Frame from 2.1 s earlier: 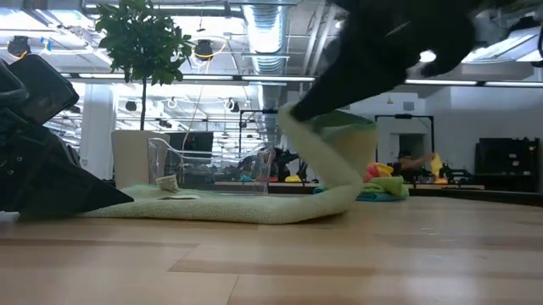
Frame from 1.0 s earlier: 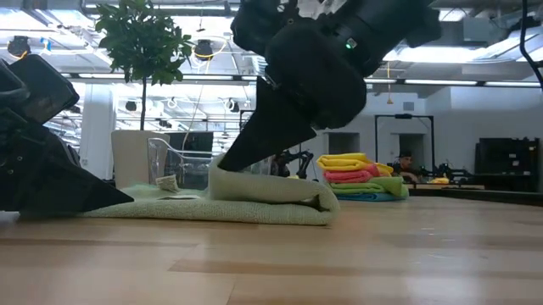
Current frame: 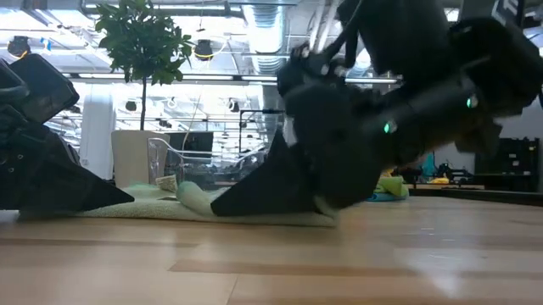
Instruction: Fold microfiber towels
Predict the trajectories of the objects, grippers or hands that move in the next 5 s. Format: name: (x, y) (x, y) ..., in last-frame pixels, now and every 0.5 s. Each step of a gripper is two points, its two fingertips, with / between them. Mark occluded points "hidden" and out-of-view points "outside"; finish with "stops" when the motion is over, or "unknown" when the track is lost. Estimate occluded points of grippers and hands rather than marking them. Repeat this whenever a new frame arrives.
robot's left gripper: (128, 207)/(128, 207) (129, 207)/(129, 207) (128, 208)/(128, 208) (128, 208)/(128, 208) (129, 207)/(129, 207) (129, 207)/(129, 207) (134, 187)/(134, 187) (141, 169)/(141, 167) (142, 119)/(139, 103) (62, 154)/(39, 150) (43, 215)/(12, 226)
robot's right gripper: (214, 211)/(222, 210) (201, 127)/(206, 129) (180, 203)/(187, 203) (209, 142)/(213, 142) (230, 197)/(234, 196) (270, 176)/(272, 175) (256, 107)/(258, 109) (173, 170)/(175, 170) (174, 202)/(176, 202) stops

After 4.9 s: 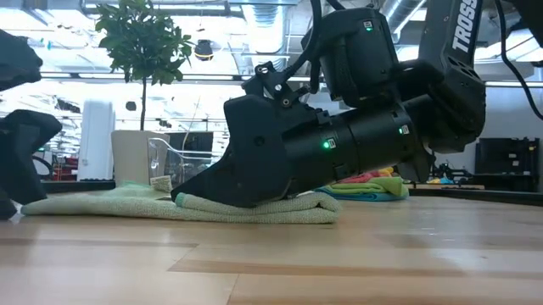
light green microfiber towel: (197, 205) (200, 204) (206, 200) (215, 188) (227, 177) (239, 166) (245, 180) (255, 179) (260, 185) (263, 185) (272, 190)
robot's left gripper: (43, 210)/(10, 221) (33, 217)/(32, 218) (49, 188)/(49, 188) (113, 124)/(113, 124) (182, 90)/(181, 90) (225, 56)/(225, 55) (255, 110)/(255, 110) (282, 115)/(281, 115) (288, 145)/(287, 145) (291, 135)/(291, 135) (314, 151)/(314, 151)
robot's right gripper: (173, 202)/(176, 203) (167, 160)/(169, 161) (184, 217)/(186, 217) (187, 109)/(188, 110) (247, 226)/(248, 226) (240, 228)/(241, 228) (239, 228)/(241, 228) (235, 225)/(236, 224) (236, 219)/(239, 217) (282, 171)/(286, 169) (349, 144)/(350, 141)

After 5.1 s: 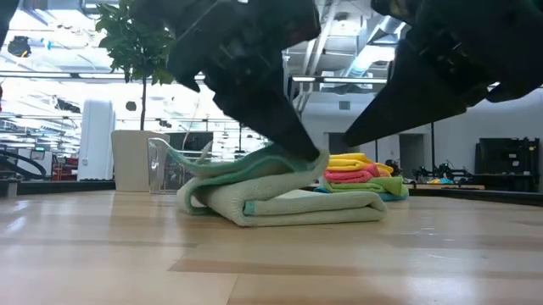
robot's left gripper: (314, 159)/(314, 159) (333, 171)/(333, 171) (339, 188)/(339, 188) (346, 190)/(349, 195) (353, 162)/(353, 166) (324, 121)/(314, 117) (228, 158)/(204, 180) (204, 165)/(197, 191) (212, 188)/(217, 216) (215, 166)/(217, 178) (240, 119)/(239, 120)
robot's right gripper: (348, 143)/(350, 141) (350, 158)/(353, 156) (351, 155)/(353, 153) (357, 162)/(359, 160) (367, 172)/(368, 167) (353, 168)/(353, 158) (332, 163)/(334, 153) (331, 163)/(334, 153) (329, 162)/(332, 153) (340, 185)/(344, 177) (345, 195)/(349, 188)

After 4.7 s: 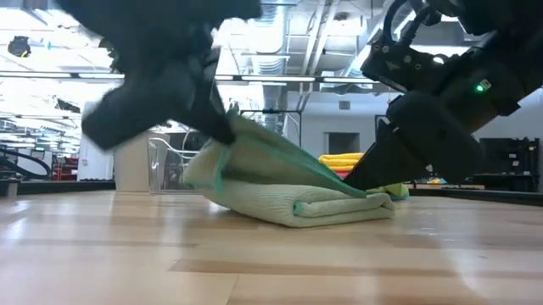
light green microfiber towel: (278, 180) (283, 186) (282, 191) (281, 191) (280, 190) (280, 191) (281, 191) (287, 189) (297, 191) (313, 196) (316, 201)
robot's left gripper: (227, 143)/(227, 144) (242, 148)/(242, 148) (253, 169)/(251, 171) (270, 100)/(267, 106) (211, 143)/(211, 144) (248, 155)/(248, 155) (263, 153)/(263, 153) (268, 129)/(268, 129) (271, 133)/(271, 133) (275, 198)/(275, 198) (277, 200)/(277, 200)
robot's right gripper: (344, 192)/(348, 184) (345, 195)/(349, 188) (347, 198)/(350, 191) (347, 198)/(350, 191) (348, 199)/(351, 192) (349, 197)/(351, 190) (324, 107)/(331, 112) (300, 201)/(307, 198) (321, 214)/(327, 211) (322, 174)/(328, 173) (267, 136)/(275, 138)

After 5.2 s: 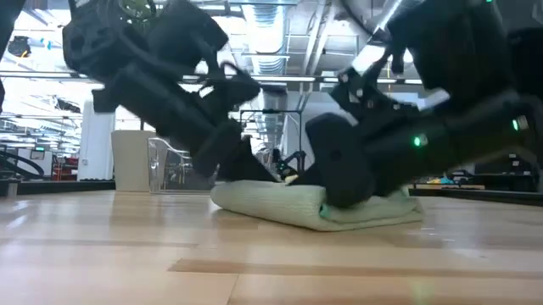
light green microfiber towel: (316, 203) (325, 204) (334, 205) (353, 205) (375, 206) (397, 206) (397, 206) (397, 206) (397, 206) (454, 213) (454, 204)
robot's left gripper: (278, 191)/(278, 191) (284, 170)/(284, 170) (294, 205)/(294, 205) (304, 176)/(304, 176) (285, 210)/(285, 210) (273, 154)/(273, 154) (263, 73)/(265, 59) (255, 51)/(254, 18) (269, 76)/(271, 46) (287, 122)/(293, 101) (338, 151)/(345, 144)
robot's right gripper: (280, 199)/(288, 198) (290, 194)/(298, 192) (308, 167)/(317, 168) (343, 226)/(351, 226) (368, 198)/(373, 197) (471, 114)/(473, 125) (454, 102)/(458, 112) (467, 70)/(467, 101) (503, 171)/(512, 182) outside (493, 192)/(492, 186)

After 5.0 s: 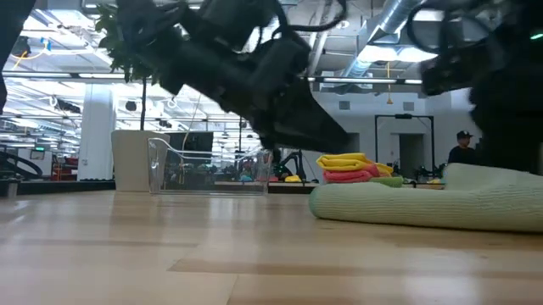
light green microfiber towel: (454, 204) (454, 204) (454, 208) (436, 203) (335, 194) (273, 180) (271, 187) stops
robot's left gripper: (338, 151)/(345, 144) (356, 141)/(361, 137) (360, 182)/(362, 183) (337, 213)/(339, 215) (253, 203)/(253, 203) (225, 127)/(225, 127) (245, 154)/(245, 154) stops
robot's right gripper: (493, 192)/(492, 186) (474, 120)/(484, 127) (518, 201)/(529, 201) (484, 209)/(491, 204) (382, 205)/(389, 204) (369, 152)/(376, 152) (316, 131)/(323, 135) (303, 145)/(307, 147) (306, 167)/(313, 171) (312, 173)/(316, 175) (318, 175)/(319, 175)

